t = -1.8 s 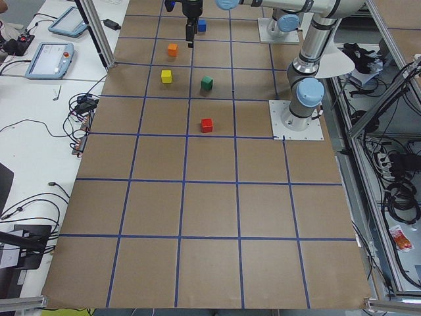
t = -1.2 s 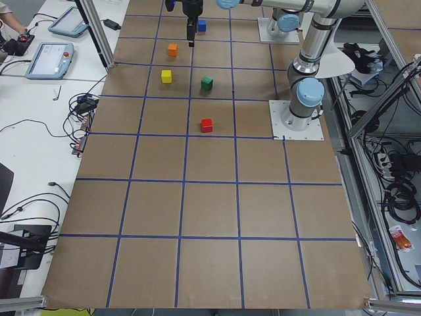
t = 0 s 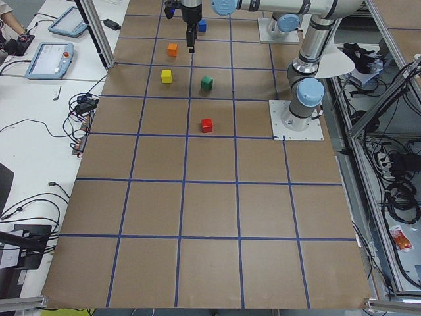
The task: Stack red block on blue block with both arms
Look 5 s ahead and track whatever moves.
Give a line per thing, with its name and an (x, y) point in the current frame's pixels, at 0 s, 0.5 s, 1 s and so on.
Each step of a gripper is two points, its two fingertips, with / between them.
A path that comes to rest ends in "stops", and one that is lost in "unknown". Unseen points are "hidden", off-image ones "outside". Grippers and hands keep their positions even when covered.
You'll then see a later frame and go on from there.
red block: (207, 125) (207, 125) (207, 125) (207, 125) (207, 125) (203, 118) (193, 96) (182, 75) (187, 64) (193, 57) (192, 60)
robot's left gripper: (192, 52)/(195, 39) (192, 75)/(195, 62) (194, 113)/(197, 99) (204, 126)/(206, 112) (206, 131)/(207, 117) (203, 130)/(204, 122) (189, 112)/(191, 104) (180, 78)/(181, 70) (187, 62)/(188, 55) (192, 65)/(193, 58) (191, 66)/(192, 57)

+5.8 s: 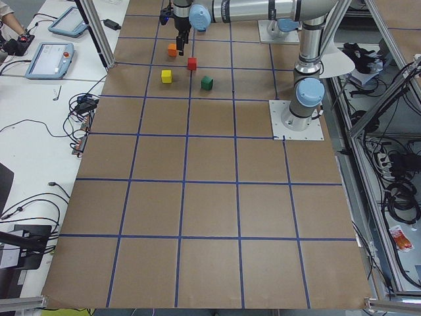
red block: (191, 64) (191, 64) (191, 64) (191, 64) (191, 64) (191, 64) (191, 64) (192, 64) (192, 63) (194, 51) (196, 29)
robot's left gripper: (182, 55)/(187, 44) (191, 51)/(196, 39) (193, 53)/(197, 41) (192, 53)/(196, 40) (192, 53)/(196, 40) (192, 50)/(195, 36) (189, 48)/(192, 35) (184, 48)/(187, 35) (185, 48)/(188, 35) (187, 48)/(189, 35) (189, 48)/(191, 35)
robot's right gripper: outside outside (198, 16)/(199, 6) (192, 36)/(193, 27) (192, 48)/(193, 39) (193, 57)/(194, 49) (194, 64)/(194, 55) (194, 66)/(194, 57) (193, 66)/(193, 61) (193, 55)/(194, 49) (190, 20)/(192, 15)

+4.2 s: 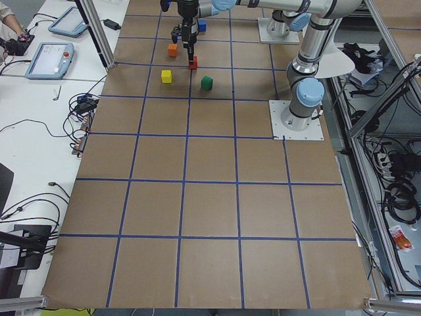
red block: (193, 63) (195, 40) (198, 18) (199, 4) (200, 11) (201, 14) (201, 17) stops
robot's right gripper: (194, 63)/(194, 58) (190, 40)/(191, 35) (194, 6)/(196, 1) (200, 3)/outside (202, 11)/(202, 6) (202, 15)/(202, 10) (204, 17)/(203, 13) stops

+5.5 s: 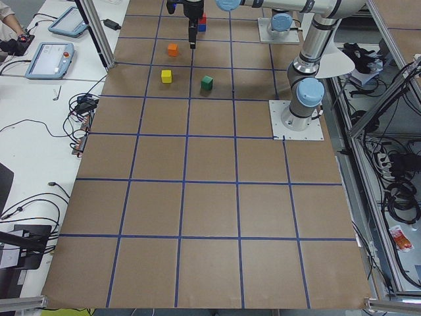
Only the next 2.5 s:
robot's right gripper: (204, 19)/(203, 13) (201, 14)/(200, 7) outside outside outside outside

